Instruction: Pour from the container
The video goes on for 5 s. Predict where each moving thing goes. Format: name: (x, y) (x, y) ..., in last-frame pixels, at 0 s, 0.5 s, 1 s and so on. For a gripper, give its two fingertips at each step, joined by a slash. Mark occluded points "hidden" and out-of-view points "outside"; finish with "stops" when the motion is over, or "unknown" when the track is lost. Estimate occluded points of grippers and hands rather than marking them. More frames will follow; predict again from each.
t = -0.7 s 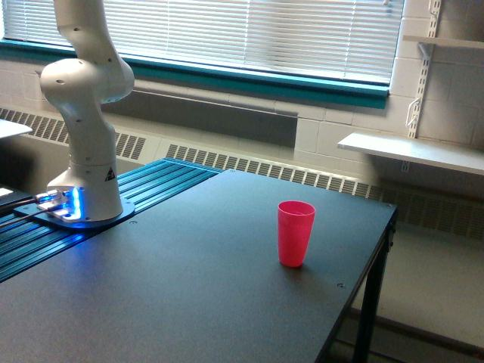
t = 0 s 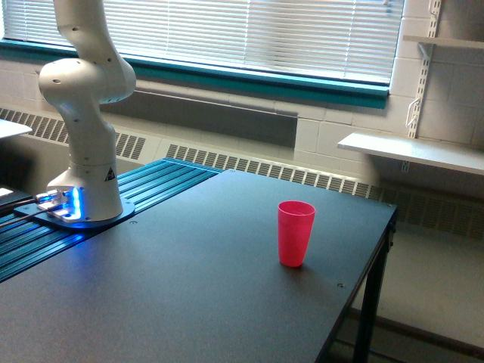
clear plastic container: hidden hidden (361, 5) (337, 27) (319, 62) (304, 96) (296, 120) (290, 140) (282, 155) (279, 164) (276, 168)
wrapped peppermint candy: hidden hidden (361, 9) (330, 42) (309, 80) (298, 112) (291, 135) (285, 153) (280, 166) (278, 173) (276, 176)
wrapped peppermint candy: hidden hidden (357, 12) (325, 47) (305, 84) (293, 115) (285, 138) (278, 156) (273, 169) (271, 177) (269, 179)
wrapped peppermint candy: hidden hidden (356, 9) (323, 42) (302, 78) (289, 110) (282, 133) (275, 151) (269, 166) (266, 173) (264, 174)
wrapped peppermint candy: hidden hidden (355, 12) (320, 47) (298, 84) (285, 116) (276, 139) (269, 156) (263, 169) (261, 176) (259, 178)
wrapped peppermint candy: hidden hidden (351, 8) (316, 41) (295, 77) (281, 110) (273, 133) (265, 151) (258, 165) (255, 173) (253, 174)
gripper: outside outside outside (342, 21)/(342, 23) (320, 66)/(321, 68) (308, 101)/(309, 102) (299, 125)/(300, 126) (291, 146)/(292, 147) (282, 161)/(284, 162) (278, 171)/(280, 171) (277, 173)/(280, 173)

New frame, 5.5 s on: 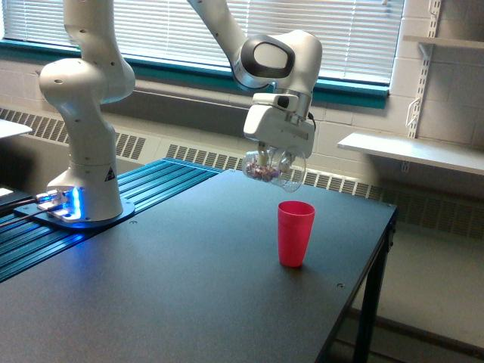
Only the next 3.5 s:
clear plastic container: (275, 168) (273, 168) (268, 167) (262, 170) (270, 174) (272, 174) (269, 172) (266, 170)
wrapped peppermint candy: (274, 175) (273, 177) (274, 185) (255, 220) (220, 264) (206, 271) stops
wrapped peppermint candy: (267, 178) (266, 177) (266, 180) (265, 212) (257, 257) (244, 267) stops
wrapped peppermint candy: (262, 172) (261, 172) (259, 173) (260, 179) (273, 187) (286, 210) (296, 254) (307, 298)
wrapped peppermint candy: (257, 175) (256, 173) (253, 171) (254, 175) (271, 182) (284, 199) (283, 232) (282, 265)
wrapped peppermint candy: (252, 170) (251, 168) (248, 167) (247, 172) (263, 181) (268, 198) (254, 226) (241, 255)
gripper: (273, 170)/(276, 171) (272, 170)/(274, 171) (267, 169)/(269, 170) (256, 170)/(258, 171) (270, 178)/(272, 179) (268, 175)/(270, 176) (266, 172)/(268, 173) (262, 172)/(264, 173)

